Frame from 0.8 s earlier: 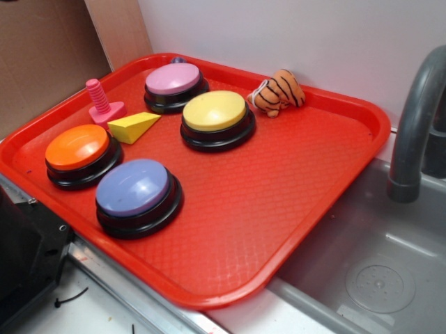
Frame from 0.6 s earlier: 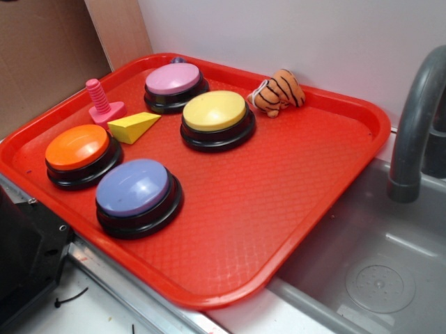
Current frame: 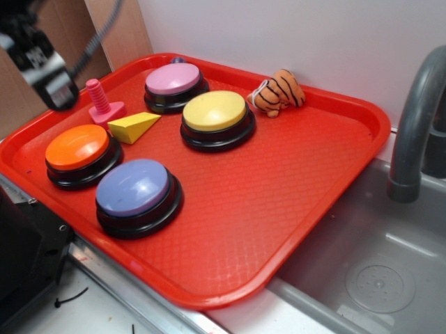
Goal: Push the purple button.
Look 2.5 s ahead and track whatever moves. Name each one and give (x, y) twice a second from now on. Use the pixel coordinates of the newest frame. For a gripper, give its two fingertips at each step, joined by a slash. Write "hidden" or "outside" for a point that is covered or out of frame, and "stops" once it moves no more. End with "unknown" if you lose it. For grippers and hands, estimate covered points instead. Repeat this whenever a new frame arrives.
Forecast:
robot's right gripper: (52, 73)/(73, 99) (111, 140)/(122, 173) (135, 163)/(143, 201) (119, 155)/(129, 192) (104, 117)/(117, 151) (90, 97)/(105, 128)

